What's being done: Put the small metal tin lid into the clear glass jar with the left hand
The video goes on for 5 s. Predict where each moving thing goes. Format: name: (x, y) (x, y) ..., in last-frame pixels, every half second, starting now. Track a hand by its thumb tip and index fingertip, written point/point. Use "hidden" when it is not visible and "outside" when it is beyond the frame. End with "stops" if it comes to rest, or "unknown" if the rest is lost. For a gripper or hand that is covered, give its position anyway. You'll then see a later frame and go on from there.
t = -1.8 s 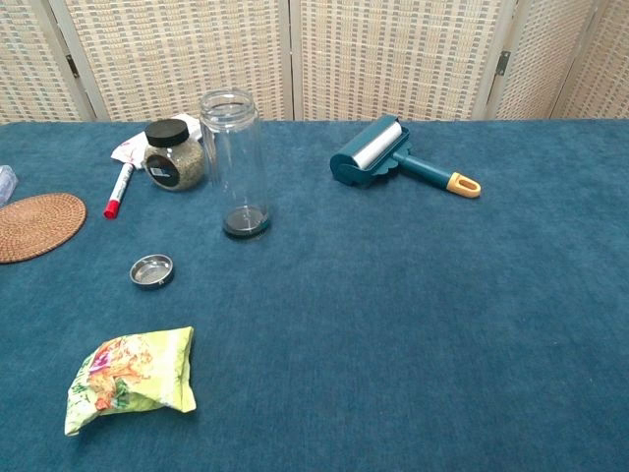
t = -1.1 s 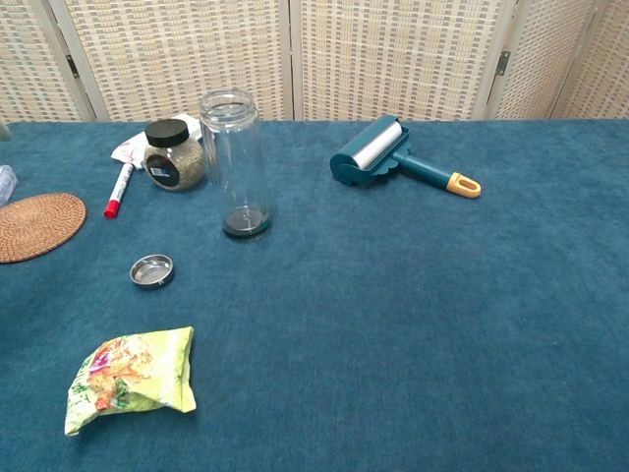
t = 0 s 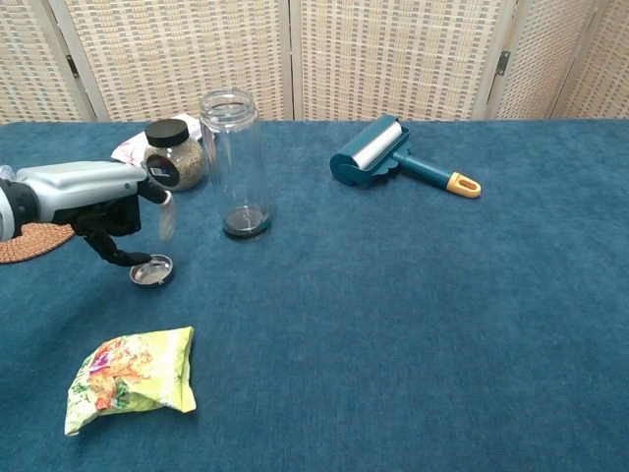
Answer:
small metal tin lid: (151, 270) (151, 270) (153, 270) (151, 264) (115, 200) (123, 107) (173, 72) (218, 81) (222, 90) (225, 96) (228, 109)
left robot hand: (151, 258)/(165, 240) (154, 269)/(164, 255) (156, 266)/(159, 257) (153, 256)/(151, 253) (115, 187)/(114, 183) (122, 88)/(120, 84) (173, 53)/(171, 49) (220, 63)/(218, 60) (224, 73)/(222, 70) (228, 79)/(226, 77) (227, 84)/(234, 81)

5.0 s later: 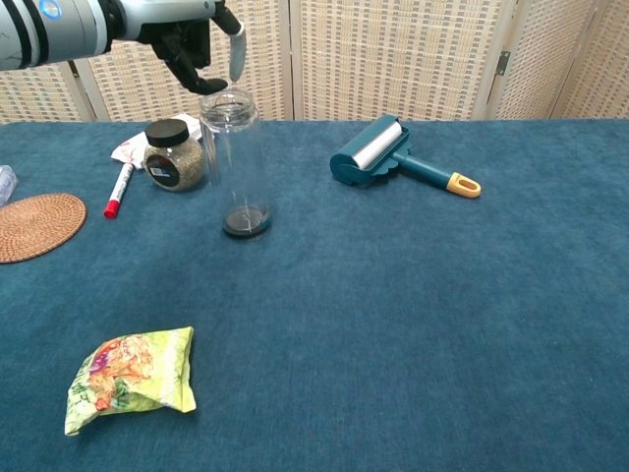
left robot hand: (227, 84)/(234, 81) (217, 70)/(234, 61) (203, 94)/(232, 79) (199, 119)/(230, 100) (199, 128)/(231, 108) (201, 136)/(233, 112) (201, 139)/(231, 113) (197, 138)/(226, 111) (197, 145)/(227, 115) (194, 139)/(225, 111) (183, 107)/(211, 88)

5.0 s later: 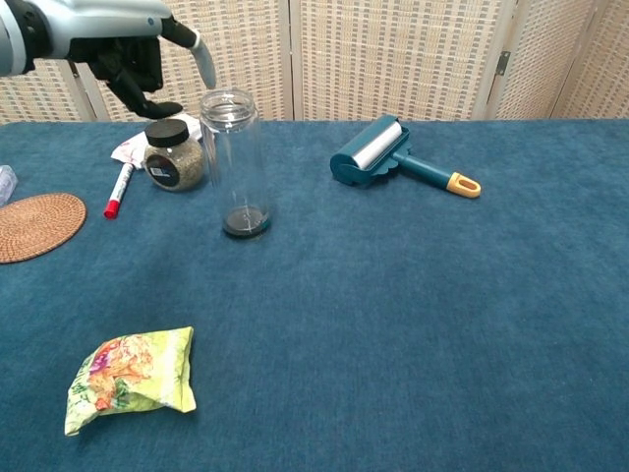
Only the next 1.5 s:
left robot hand: (183, 107)/(211, 88) (70, 97)/(98, 70) outside outside

